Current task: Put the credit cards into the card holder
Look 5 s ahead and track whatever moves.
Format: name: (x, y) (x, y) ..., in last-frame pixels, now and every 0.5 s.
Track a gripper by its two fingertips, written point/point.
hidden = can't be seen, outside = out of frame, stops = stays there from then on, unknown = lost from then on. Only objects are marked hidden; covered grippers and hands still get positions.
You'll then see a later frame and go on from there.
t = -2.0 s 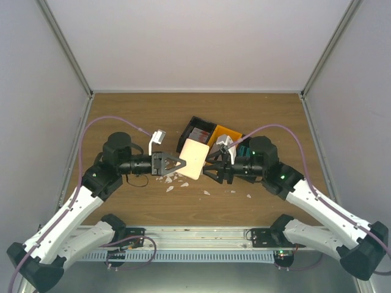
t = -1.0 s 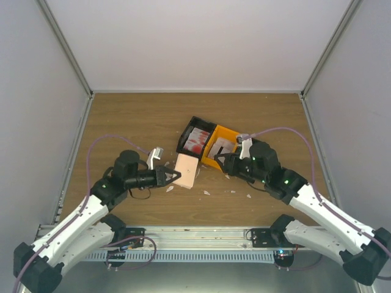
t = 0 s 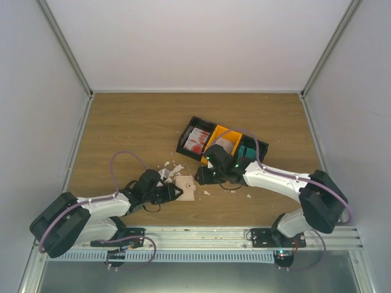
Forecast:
robot's right gripper: (195, 178)/(205, 177) (183, 182)/(193, 179) (190, 187)/(199, 184) (197, 184)/(202, 182) (198, 182)/(202, 181) (197, 181)/(198, 181) (189, 180)/(189, 180) (186, 181)/(186, 181) stops

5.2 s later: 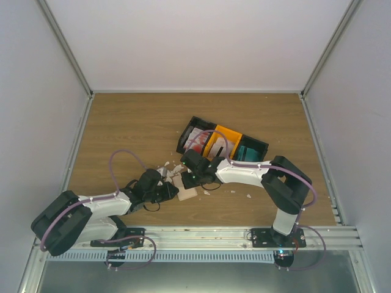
robot's right gripper: (185, 182)/(185, 182) (185, 183)/(185, 183) (185, 183)/(186, 183) (185, 183)/(185, 183) (188, 188)/(188, 188) (188, 189)/(188, 189) (188, 193)/(188, 193) (188, 193)/(188, 193) (189, 188)/(189, 188) (187, 187)/(187, 187) (187, 186)/(187, 186)

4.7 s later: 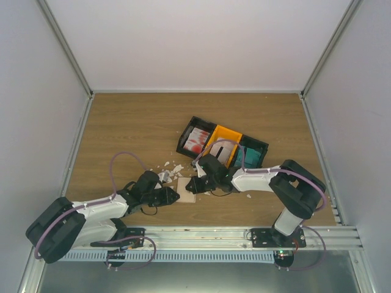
beige card holder: (186, 190) (186, 189) (186, 189) (186, 189) (186, 189) (187, 189) (187, 189) (189, 191) (192, 199) (191, 203) (192, 203)
robot's left gripper: (175, 197)/(179, 196) (176, 197)/(179, 196) (176, 197)/(179, 196) (177, 196)/(180, 196) (178, 196)/(181, 195) (179, 196)/(181, 195) (179, 196)/(182, 195) (181, 196)/(183, 195) (182, 194)/(184, 194) (182, 193)/(185, 192) (179, 195)/(183, 194)
robot's right gripper: (187, 188)/(187, 188) (187, 184)/(187, 184) (186, 185)/(186, 185) (186, 186)/(186, 185) (186, 186)/(186, 186) (186, 187)/(187, 187) (187, 187)/(187, 187) (188, 189)/(189, 189) (191, 197)/(191, 197) (189, 199)/(191, 199) (186, 183)/(192, 182)

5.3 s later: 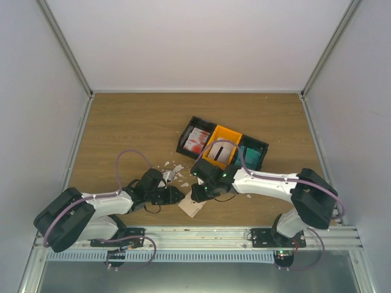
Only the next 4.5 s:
beige card holder: (192, 203) (192, 203) (191, 204) (191, 205) (191, 205) (191, 205) (191, 205) (191, 199) (190, 192) (190, 192)
robot's left gripper: (180, 197)/(184, 196) (182, 198)/(186, 197) (183, 198)/(187, 197) (183, 197)/(187, 197) (183, 197)/(187, 197) (182, 198)/(187, 198) (180, 201)/(185, 200) (180, 201)/(184, 201) (176, 194)/(182, 193) (154, 160)/(173, 162)
robot's right gripper: (192, 198)/(197, 197) (194, 201)/(197, 200) (194, 203)/(196, 202) (195, 206)/(195, 206) (195, 206)/(195, 206) (190, 198)/(199, 195) (201, 212)/(213, 211) (195, 201)/(202, 201) (197, 188)/(206, 187) (227, 158)/(244, 158)

